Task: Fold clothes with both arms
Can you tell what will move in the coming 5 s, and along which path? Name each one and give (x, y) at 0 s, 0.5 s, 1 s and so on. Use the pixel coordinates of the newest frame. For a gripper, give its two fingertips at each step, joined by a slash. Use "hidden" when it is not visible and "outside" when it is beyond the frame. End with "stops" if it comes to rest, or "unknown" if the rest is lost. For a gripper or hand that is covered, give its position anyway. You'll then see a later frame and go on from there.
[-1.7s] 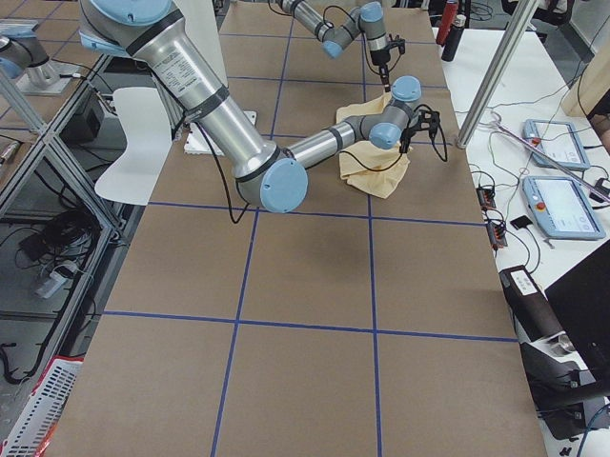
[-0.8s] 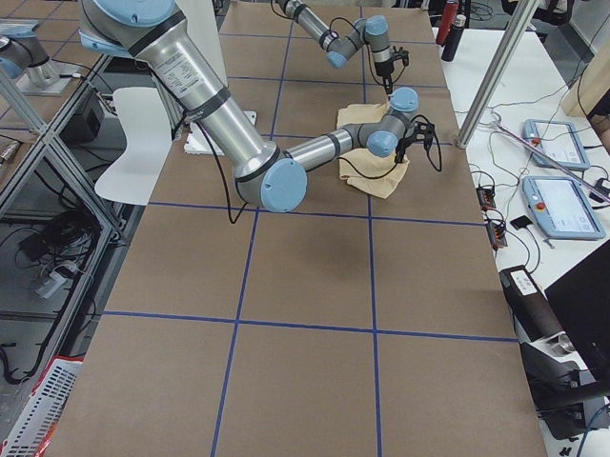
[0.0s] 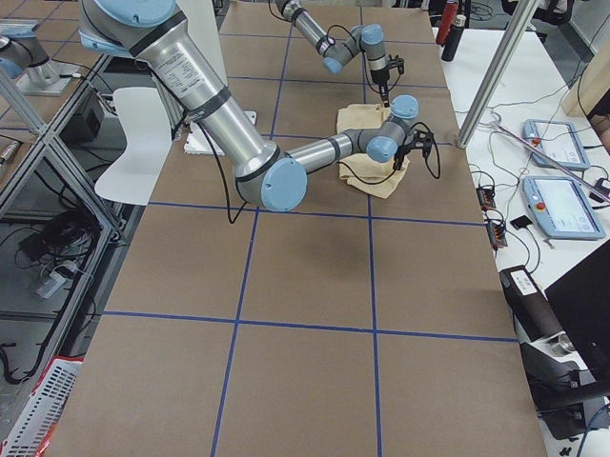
pale yellow garment: (373, 149) (373, 149) (373, 149) (373, 149) (373, 149) (373, 149) (373, 149) (373, 149) (373, 149) (356, 147) (336, 145)
robot's left gripper: (387, 107)/(387, 107) (388, 107)/(388, 107) (388, 102)/(388, 109) (388, 93)/(388, 103) (386, 89)/(385, 98) stops
robot's right gripper: (398, 168)/(398, 168) (397, 168)/(397, 168) (400, 165)/(398, 175) (397, 156)/(393, 175) (365, 150)/(359, 169) (346, 161)/(340, 179) (345, 166)/(339, 183) (344, 172)/(342, 176) (342, 170)/(342, 171) (322, 158)/(322, 158) (289, 142)/(289, 142)

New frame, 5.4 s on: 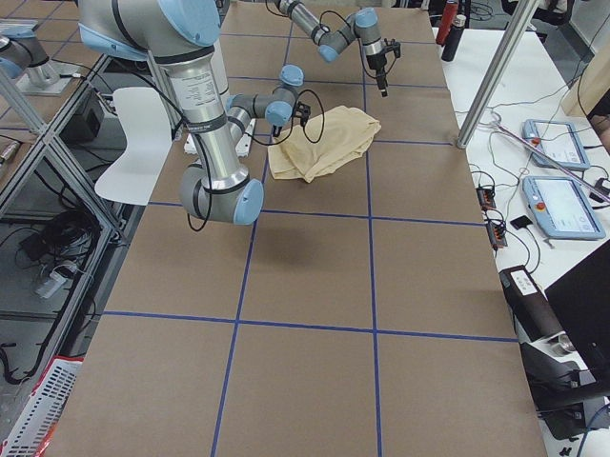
robot's left gripper: (385, 88)/(385, 97) (385, 88)/(384, 97) (372, 85)/(371, 93) (351, 96)/(351, 103) (344, 99)/(347, 107) (340, 102)/(342, 110) (336, 107)/(338, 114) (336, 109)/(338, 115) (337, 111)/(337, 113) (337, 112)/(337, 112) (345, 109)/(345, 109)
robot's right gripper: (276, 136)/(276, 136) (280, 125)/(277, 135) (321, 120)/(315, 138) (344, 120)/(339, 139) (348, 121)/(343, 140) (349, 122)/(343, 142) stops

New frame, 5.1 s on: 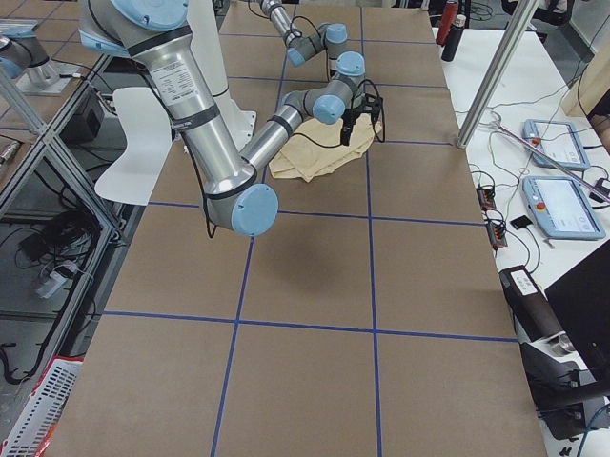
pale yellow garment: (322, 144) (334, 140) (345, 136) (355, 133) stops
robot's left gripper: (348, 109)/(348, 109) (365, 111)/(365, 112) (386, 112)/(386, 112) (394, 112)/(394, 113) (396, 107)/(396, 112) (396, 82)/(396, 90) (388, 69)/(386, 76) stops
robot's right gripper: (352, 125)/(347, 145) (353, 127)/(348, 147) (354, 128)/(348, 148) (355, 129)/(349, 148) (356, 129)/(351, 148) (352, 127)/(350, 145) (340, 127)/(342, 142) (327, 137)/(329, 150) (322, 141)/(326, 154) (320, 143)/(324, 156) (321, 146)/(325, 159)

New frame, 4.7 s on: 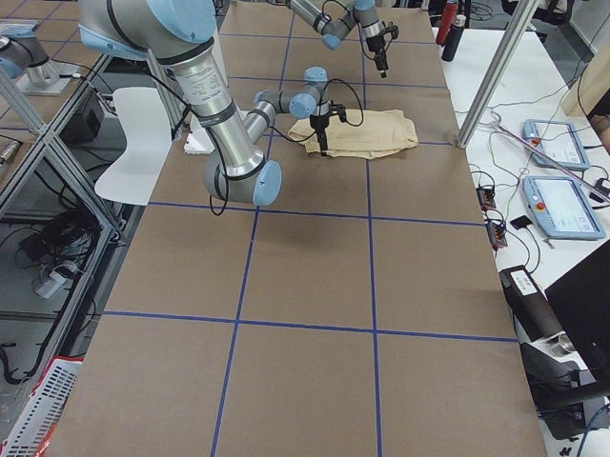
robot's right gripper: (320, 144)/(324, 156) (321, 148)/(325, 160) (324, 153)/(327, 165) (325, 158)/(328, 171) (329, 156)/(332, 168) (336, 145)/(341, 158) (349, 139)/(357, 152) (356, 143)/(363, 153) (358, 143)/(363, 150) (355, 145)/(360, 152) (355, 147)/(359, 152)

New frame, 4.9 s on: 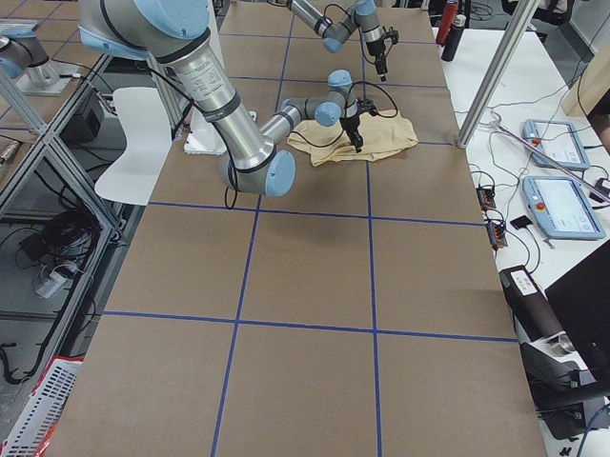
robot's right gripper: (355, 147)/(359, 152) (357, 150)/(358, 150) (360, 151)/(361, 151) (360, 156)/(360, 156) (358, 157)/(359, 157) (357, 161)/(358, 161) (357, 162)/(359, 165) (360, 162)/(362, 165) (359, 154)/(363, 160) (348, 151)/(353, 161) (338, 148)/(340, 163)

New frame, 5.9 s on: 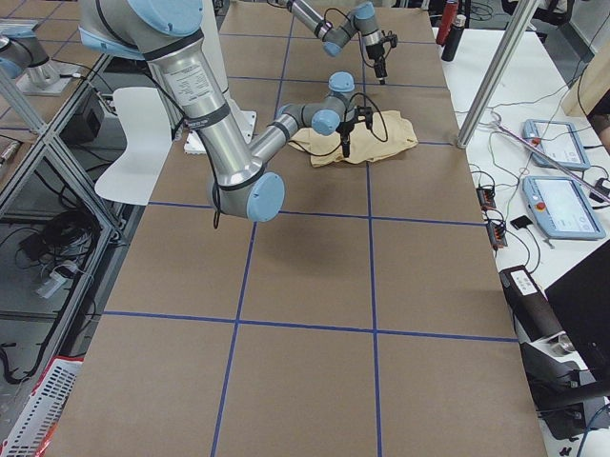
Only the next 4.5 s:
robot's right gripper: (346, 139)/(348, 156) (368, 137)/(372, 151) (383, 144)/(389, 156) (387, 148)/(394, 159) (392, 152)/(398, 163) (402, 159)/(409, 170) (401, 147)/(409, 161) (369, 138)/(372, 156) (341, 140)/(339, 158) (324, 153)/(320, 169)

